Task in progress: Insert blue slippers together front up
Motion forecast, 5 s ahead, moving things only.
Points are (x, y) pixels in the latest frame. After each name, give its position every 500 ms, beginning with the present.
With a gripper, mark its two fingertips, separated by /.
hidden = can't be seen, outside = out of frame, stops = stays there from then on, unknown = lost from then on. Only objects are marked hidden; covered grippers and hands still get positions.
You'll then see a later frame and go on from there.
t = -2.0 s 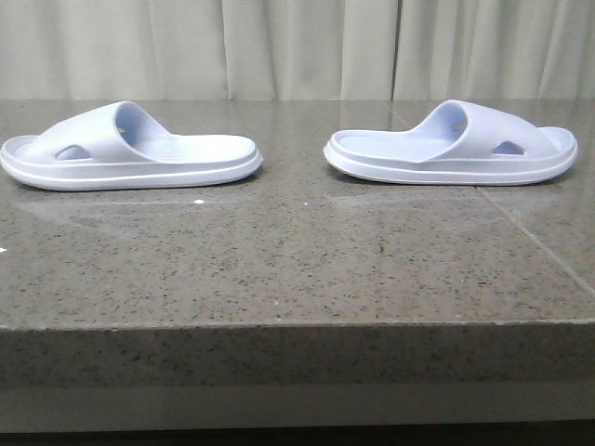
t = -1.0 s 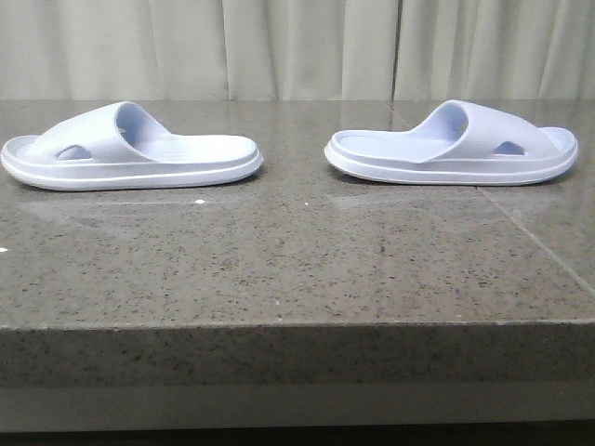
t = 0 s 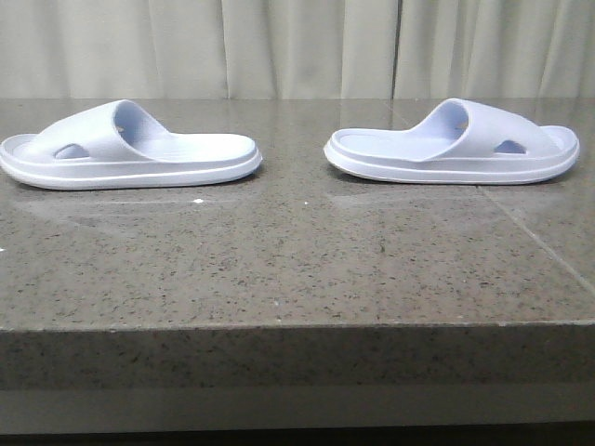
pale blue slipper: (130, 152) (130, 152) (130, 152) (130, 152) (130, 152) (130, 152) (130, 152) (134, 152) (139, 151) (148, 149) (159, 145)
left gripper: outside outside outside outside outside outside (22, 134)/(0, 162) (36, 132)/(8, 162) (53, 131)/(18, 162) (65, 127)/(32, 155) (74, 123)/(48, 142)

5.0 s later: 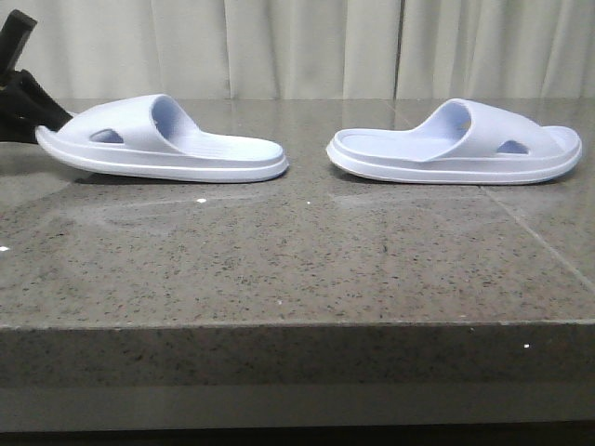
pale blue slipper: (159, 145) (159, 95) (160, 43) (161, 41) stops
pale blue slipper: (454, 149) (454, 149) (454, 149) (454, 149) (454, 149) (454, 149) (454, 149) (454, 149) (443, 146) (427, 111) (418, 53)
left gripper: (74, 123)/(48, 142) (78, 54)/(49, 73) (71, 6)/(43, 26) stops
right gripper: outside outside outside outside outside outside (555, 126)/(586, 158) (547, 132)/(578, 157) (521, 121)/(561, 152) outside outside

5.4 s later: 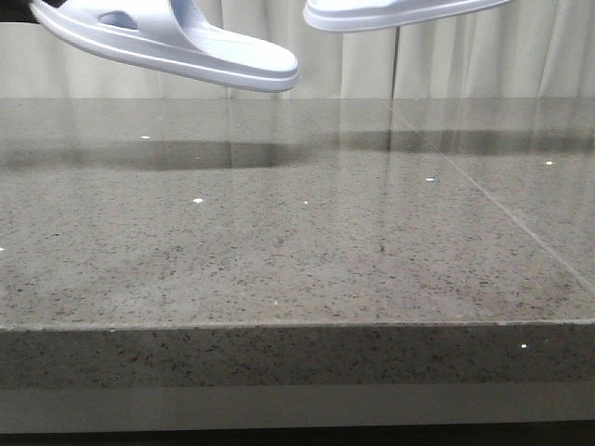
pale blue slipper: (162, 38) (166, 28) (225, 12) (262, 3) (267, 7) (267, 15) (244, 47) (221, 79) (210, 128) (212, 154) (212, 163)
pale blue slipper: (411, 7) (330, 6) hidden hidden hidden hidden hidden (311, 82) (302, 109) (300, 119) (294, 120)
left gripper: (71, 3)/(44, 22) (71, 0)/(46, 16) outside outside outside outside outside (139, 27)/(101, 45) (129, 75)/(95, 92) (126, 116)/(90, 141) (92, 139)/(45, 165)

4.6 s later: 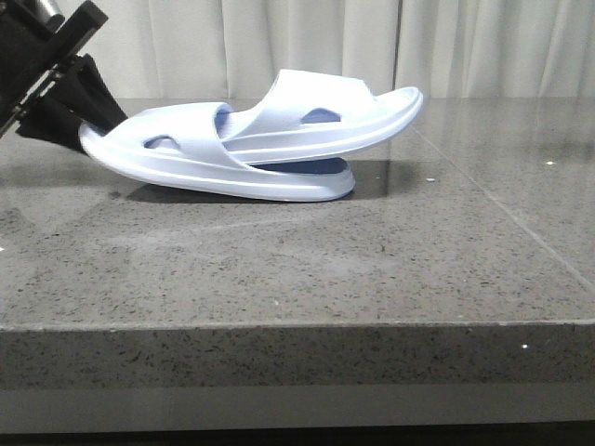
left gripper: (125, 126)/(89, 152) (80, 141)/(32, 166) (22, 49)/(0, 76) outside outside outside outside outside outside outside outside

